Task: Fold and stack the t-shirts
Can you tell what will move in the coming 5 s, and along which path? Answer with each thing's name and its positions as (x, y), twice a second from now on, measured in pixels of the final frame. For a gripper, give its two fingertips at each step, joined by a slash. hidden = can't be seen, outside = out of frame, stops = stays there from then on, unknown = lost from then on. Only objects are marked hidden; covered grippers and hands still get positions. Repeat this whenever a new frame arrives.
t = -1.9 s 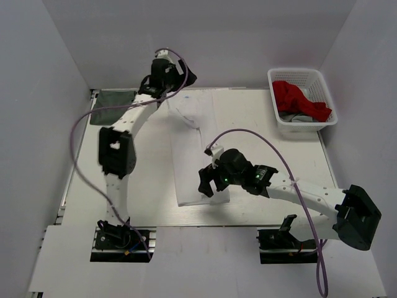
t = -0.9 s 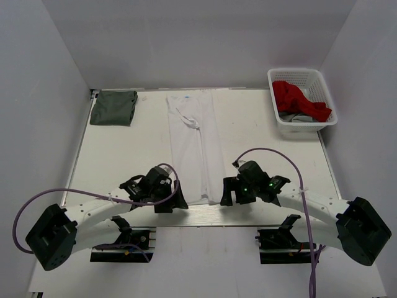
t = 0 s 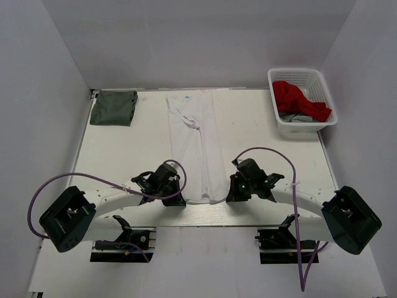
white t-shirt: (197, 148) (196, 143) (195, 135) (195, 130) stops
robot's left gripper: (185, 204)/(185, 204) (187, 191)/(187, 191) (184, 160)/(184, 160) (181, 143)/(181, 143) (179, 139)/(179, 139) (169, 129)/(184, 121) (165, 143)/(181, 136) (170, 162)/(183, 158) (178, 160)/(179, 160) stops
robot's right gripper: (226, 200)/(226, 200) (220, 181)/(220, 181) (218, 152)/(218, 152) (214, 132)/(214, 132) (215, 130)/(215, 130) (207, 120)/(215, 121) (211, 134)/(227, 136) (213, 153)/(226, 155) (214, 155)/(222, 156) (216, 157)/(224, 159) (221, 160)/(221, 160)

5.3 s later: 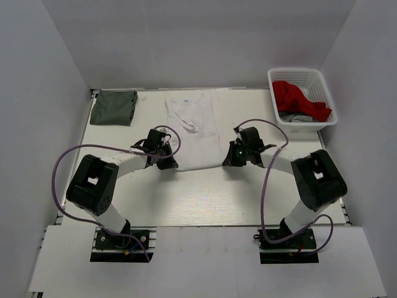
white t-shirt: (195, 135) (199, 158) (201, 166) (202, 168) (200, 160) (195, 153) (191, 144) (191, 143) (193, 152) (196, 169) (198, 179)
robot's left gripper: (177, 166)/(177, 166) (184, 182)/(184, 182) (185, 180)/(185, 180) (181, 173)/(181, 173) (178, 158)/(178, 158) (170, 146)/(170, 146) (157, 129)/(170, 118) (179, 132)/(190, 125) (183, 159)/(196, 153) (168, 162)/(184, 157) (165, 170)/(175, 168)
robot's right gripper: (223, 164)/(223, 164) (232, 176)/(232, 176) (232, 168)/(232, 168) (226, 159)/(226, 159) (222, 142)/(222, 142) (214, 129)/(214, 129) (201, 113)/(212, 113) (201, 131)/(213, 130) (203, 163)/(214, 162) (210, 171)/(224, 166) (211, 155)/(225, 154)

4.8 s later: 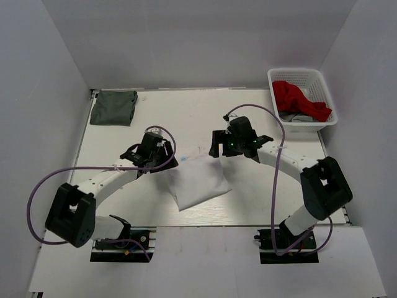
white t-shirt: (198, 179) (198, 179) (198, 179) (197, 178) (193, 175) (185, 167) (183, 166) (183, 168) (184, 173) stops
robot's left gripper: (164, 167)/(178, 164) (168, 169)/(175, 168) (173, 168)/(173, 168) (176, 161)/(176, 161) (160, 162)/(160, 162) (152, 158)/(152, 158) (145, 155)/(161, 145) (160, 164)/(176, 156) (157, 161)/(174, 156) (161, 156)/(171, 153) (167, 155)/(167, 155)
robot's right gripper: (209, 153)/(225, 152) (211, 155)/(220, 155) (213, 155)/(213, 155) (216, 151)/(216, 151) (209, 145)/(209, 145) (199, 142)/(204, 141) (192, 133)/(206, 129) (190, 166)/(202, 161) (195, 172)/(208, 165) (208, 155)/(219, 155) (207, 154)/(207, 154)

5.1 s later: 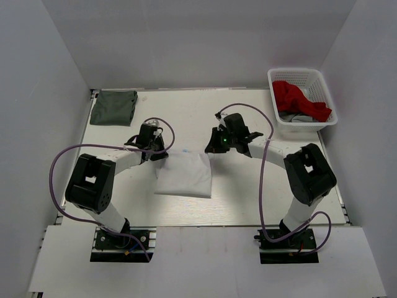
white t-shirt: (184, 173) (189, 166) (188, 162) (185, 162) (185, 162) (192, 159) (180, 144) (163, 126) (142, 110) (131, 105) (128, 98)
robot's left gripper: (167, 155)/(167, 155) (164, 155)/(164, 155) (159, 156)/(169, 153) (153, 153)/(170, 147) (154, 168)/(171, 162) (171, 156)/(171, 156) (168, 127)/(168, 127) (151, 112)/(151, 112) (131, 91)/(131, 91) (122, 82)/(122, 82) (119, 75)/(119, 75)
robot's right gripper: (205, 150)/(205, 150) (209, 142)/(209, 142) (202, 135)/(216, 134) (209, 136)/(224, 135) (211, 134)/(226, 133) (216, 138)/(232, 138) (224, 138)/(241, 139) (240, 133)/(258, 136) (245, 138)/(263, 142) stops

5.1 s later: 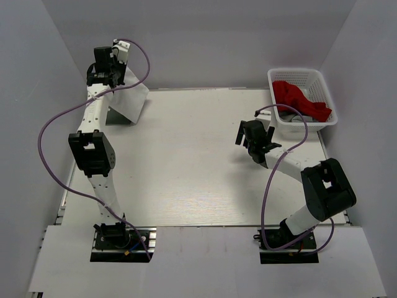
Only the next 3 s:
white t-shirt: (128, 96) (125, 93) (121, 95) (115, 101) (113, 103) stops
robot's left gripper: (119, 76)/(119, 76) (115, 71)/(115, 71) (108, 71)/(108, 71) (103, 92)/(103, 92) (80, 86)/(98, 85) (112, 98)/(131, 96) (148, 149)/(166, 146)
robot's right gripper: (243, 136)/(261, 140) (240, 136)/(258, 139) (237, 133)/(255, 136) (237, 130)/(255, 134) (237, 133)/(255, 135) (236, 136)/(255, 139) (241, 154)/(258, 156)

